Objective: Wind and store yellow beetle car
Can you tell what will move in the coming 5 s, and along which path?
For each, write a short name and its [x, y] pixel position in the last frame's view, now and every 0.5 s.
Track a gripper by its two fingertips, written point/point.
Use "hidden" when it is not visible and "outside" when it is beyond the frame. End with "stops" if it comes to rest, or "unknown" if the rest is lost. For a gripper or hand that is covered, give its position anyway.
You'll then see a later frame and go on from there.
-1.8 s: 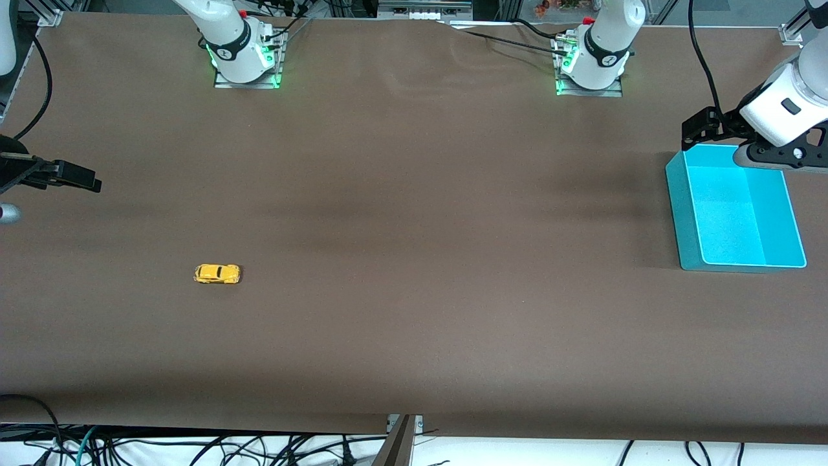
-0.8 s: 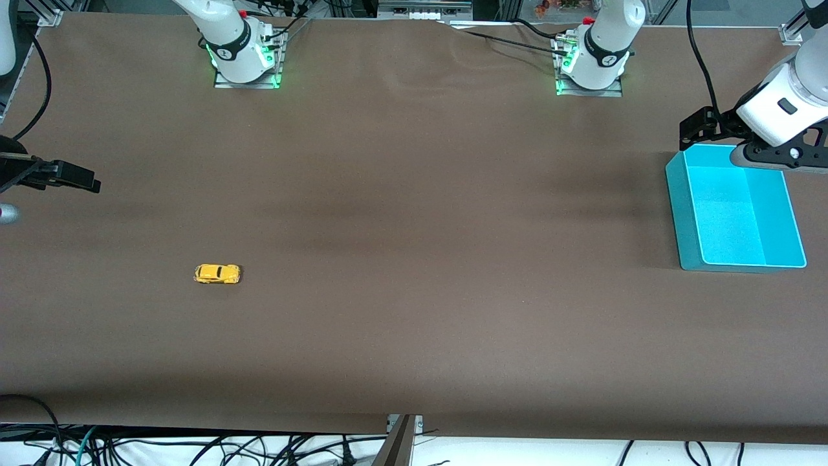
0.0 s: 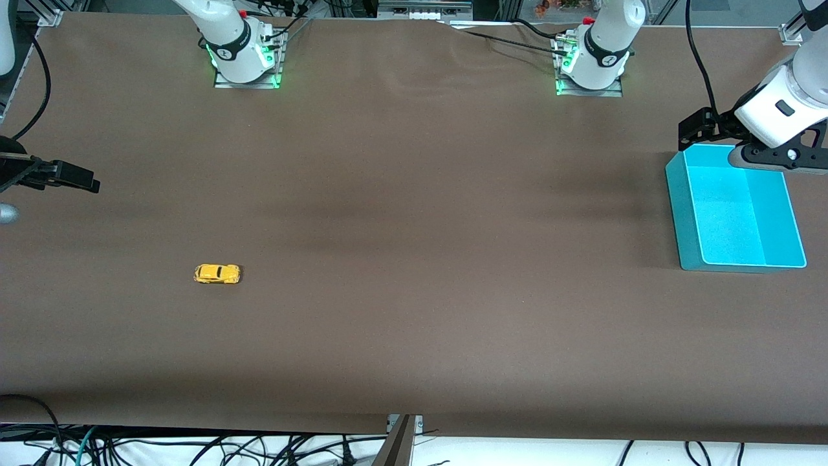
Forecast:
robot's right gripper: [47, 185]/[95, 187] [56, 188]/[106, 189] [74, 208]/[119, 189] [125, 249]/[154, 215] [159, 275]/[172, 237] [190, 294]/[195, 258] [204, 295]/[210, 260] [210, 293]/[215, 259] [211, 288]/[215, 257] [213, 280]/[215, 262] [213, 279]/[214, 265]

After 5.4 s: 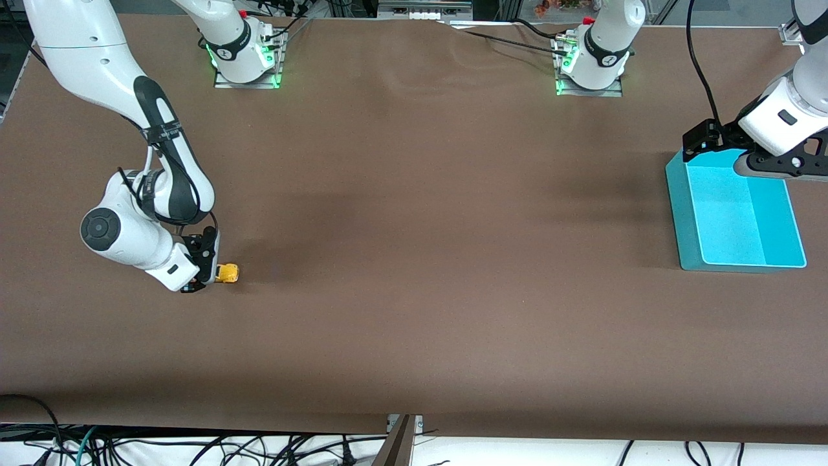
yellow beetle toy car: [216, 273] [207, 273] [198, 272] [189, 272] [179, 273] [175, 273] [221, 273] [344, 274] [466, 274] [535, 275] [559, 276]
robot's left gripper: [686, 156]/[737, 160] [686, 156]/[737, 160] [686, 156]/[737, 160] [686, 156]/[737, 160] [686, 156]/[737, 160] [686, 156]/[737, 160] [686, 156]/[737, 160] [686, 156]/[737, 159] [686, 156]/[737, 159] [686, 156]/[736, 160] [671, 178]/[720, 183]
robot's right gripper: [212, 279]/[214, 265] [205, 279]/[207, 265] [194, 278]/[196, 265] [184, 279]/[185, 265] [175, 279]/[177, 265] [169, 279]/[171, 266] [155, 301]/[161, 266] [120, 300]/[137, 260] [94, 268]/[124, 229] [80, 233]/[120, 209] [69, 219]/[114, 202]

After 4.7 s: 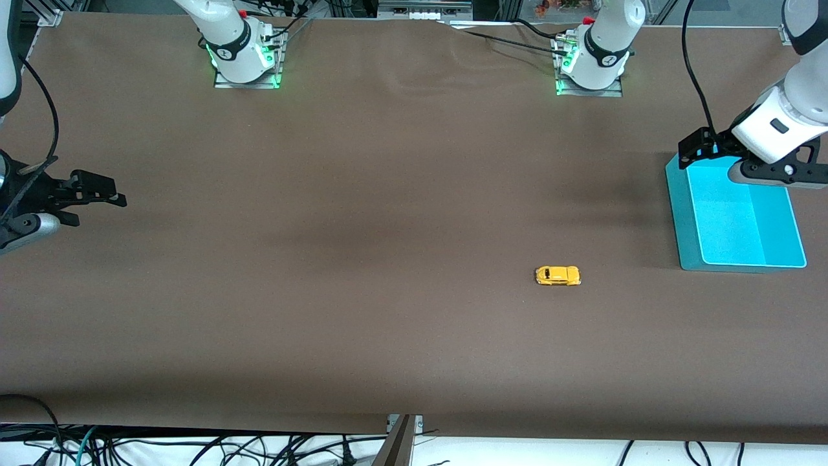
robot's left gripper: [683, 163]/[733, 167] [658, 192]/[704, 197] [628, 210]/[670, 216] [605, 218]/[644, 226] [598, 216]/[633, 233] [589, 223]/[616, 251] [576, 231]/[588, 265] [561, 238]/[565, 272] [559, 246]/[563, 279] [555, 248]/[559, 282] [553, 249]/[558, 282]
robot's right gripper: [80, 220]/[122, 202] [47, 219]/[97, 203] [19, 218]/[74, 203] [5, 199]/[63, 191] [23, 176]/[78, 171] [26, 170]/[80, 168] [31, 170]/[85, 170] stops

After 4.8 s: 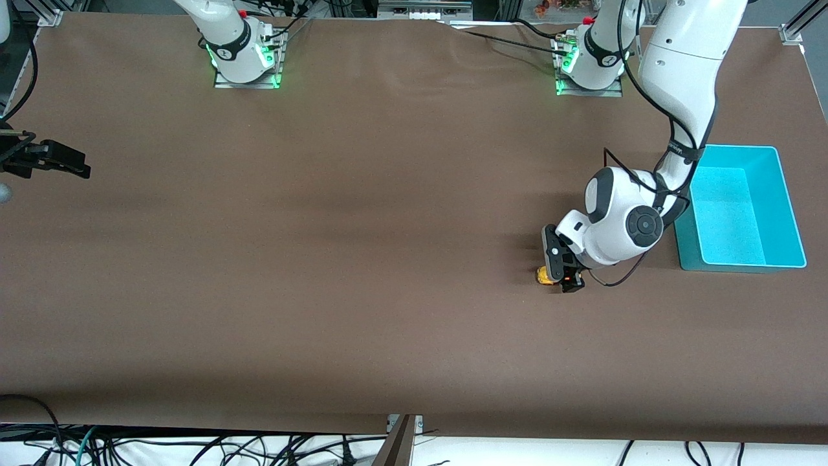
yellow beetle toy car: [559, 276] [559, 271] [558, 269] [585, 258] [614, 246] [681, 218] [714, 194] [733, 173] [719, 173] [711, 172] [710, 172]
robot's left gripper: [553, 248]/[558, 281] [553, 254]/[557, 280] [553, 260]/[556, 276] [558, 262]/[562, 279] [600, 243]/[604, 261] [681, 207]/[686, 226] [727, 181]/[727, 200] [732, 166]/[731, 183] [710, 166]/[709, 181] [710, 163]/[710, 186] [732, 169]/[736, 202]

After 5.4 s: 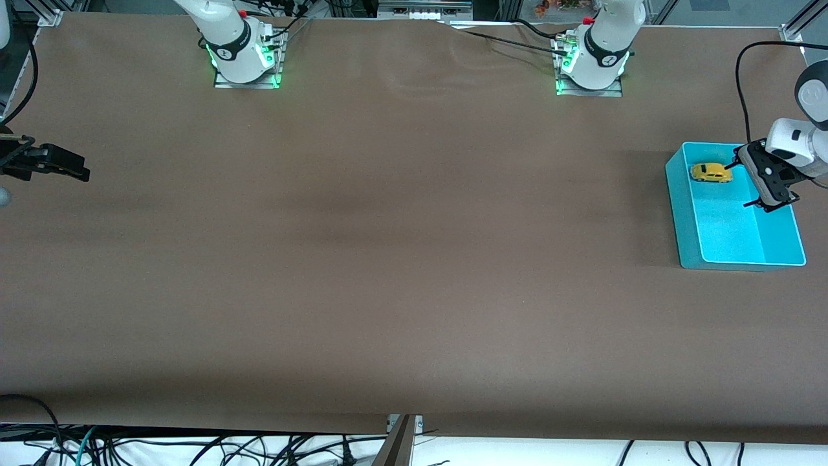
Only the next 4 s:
robot's left gripper: [729, 169]/[747, 203] [729, 178]/[756, 211] [715, 157]/[757, 183] [707, 152]/[759, 159] [693, 164]/[745, 165] [675, 171]/[726, 171] [683, 169]/[733, 168] [682, 162]/[731, 161] [681, 160]/[730, 158]

